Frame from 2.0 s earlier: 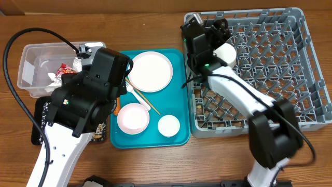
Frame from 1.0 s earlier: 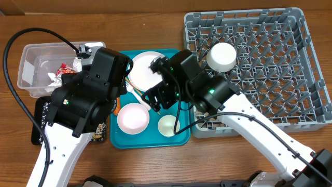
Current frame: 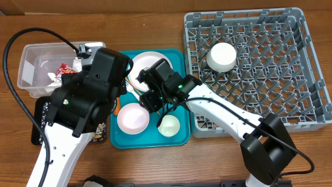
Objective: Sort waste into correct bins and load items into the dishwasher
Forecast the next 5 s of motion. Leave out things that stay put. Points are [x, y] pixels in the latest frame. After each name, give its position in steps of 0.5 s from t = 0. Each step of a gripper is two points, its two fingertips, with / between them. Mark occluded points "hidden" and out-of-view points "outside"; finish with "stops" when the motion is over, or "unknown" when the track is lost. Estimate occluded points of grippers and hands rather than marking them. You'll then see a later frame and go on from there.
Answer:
robot's right gripper: [141, 105]/[151, 97] [137, 115]/[146, 106] [140, 113]/[149, 104] [140, 112]/[149, 104] [141, 113]/[149, 106] [142, 112]/[148, 107] [143, 112]/[148, 107] [143, 112]/[148, 107] [144, 112]/[148, 109] [146, 110]/[146, 110] [140, 107]/[141, 107]

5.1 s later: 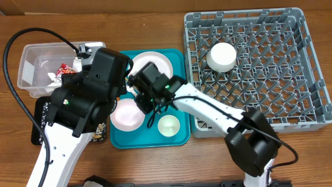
pink bowl: [128, 115] [164, 80] [231, 74] [268, 92] [272, 85] [266, 87] [256, 92] [252, 91] [252, 91] [255, 91] [257, 92]
robot's right gripper: [139, 103]/[139, 103] [182, 66]/[182, 66] [255, 72]/[255, 72] [292, 97]/[292, 97] [292, 84]/[292, 84] [293, 81]/[293, 81] [276, 91]/[277, 91] [258, 88]/[258, 88] [259, 86]/[259, 86] [260, 85]/[260, 85] [261, 85]/[261, 85]

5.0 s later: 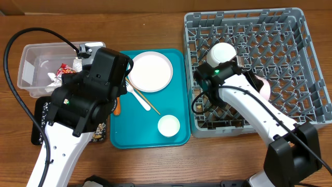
pink bowl: [258, 91] [251, 93] hidden hidden [232, 102] [232, 102] [231, 104] [228, 107] stops
robot's right gripper: [262, 85]/[262, 85] [254, 86]/[254, 86] [231, 95]/[247, 86] [217, 90]/[241, 79] [251, 72]/[251, 72] [258, 83]/[258, 83] [237, 103]/[237, 103] [228, 104]/[230, 105] [220, 94]/[229, 97] [216, 85]/[228, 89] [215, 61]/[226, 63]

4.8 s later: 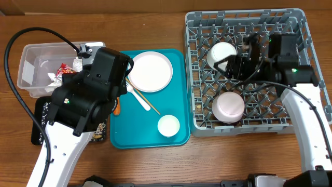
robot's left gripper: [76, 80]/[111, 75] [76, 80]/[111, 75] [76, 80]/[111, 75] [76, 80]/[111, 75] [76, 80]/[111, 75] [77, 77]/[112, 72] [113, 86]/[135, 83] [140, 117]/[154, 114] [149, 125]/[162, 124] [154, 127]/[167, 126] [155, 127]/[162, 127]
robot's right gripper: [215, 64]/[225, 67] [202, 71]/[213, 71] [204, 80]/[216, 80] [199, 91]/[210, 89] [193, 98]/[206, 95] [203, 110]/[217, 108] [203, 109]/[218, 107] [203, 108]/[218, 105] stops

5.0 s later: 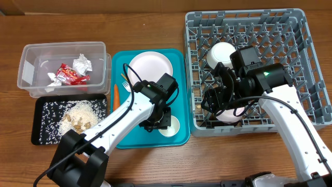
white cup: [169, 126] [162, 118] [151, 99] [159, 91] [170, 88] [172, 84] [172, 88] stops
robot's left gripper: [155, 127]/[162, 127] [157, 128]/[157, 128] [140, 97]/[140, 97] [141, 86]/[141, 86] [159, 84]/[159, 84] [161, 80]/[161, 80] stops
robot's right gripper: [203, 107]/[219, 104] [202, 107]/[220, 104] [202, 109]/[221, 105] [186, 114]/[191, 103] [183, 108]/[182, 91] [182, 103]/[181, 87] [182, 101]/[179, 83] [182, 101]/[179, 83] [181, 101]/[178, 83] [181, 103]/[177, 83] [178, 102]/[175, 85]

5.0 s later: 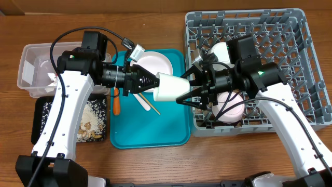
white cup: [171, 87] [171, 87] [171, 88] [170, 81] [172, 78] [188, 70] [227, 73] [262, 76] [262, 80] [253, 83] [252, 84]
robot's left gripper: [161, 81]/[161, 81] [161, 81]/[161, 81] [159, 78]/[162, 87] [155, 80]/[160, 88] [151, 78]/[159, 89] [134, 75]/[145, 83] [131, 78]/[144, 85] [136, 81]/[148, 87] [131, 84]/[149, 87] stops
robot's right gripper: [178, 102]/[175, 85] [178, 99]/[175, 86] [178, 100]/[175, 86] [175, 90]/[173, 77] [175, 88]/[174, 76] [186, 78]/[190, 71] [228, 74]/[240, 78] [261, 75]/[276, 83] [257, 78]/[272, 85] [247, 81]/[262, 88] [247, 81]/[262, 88]

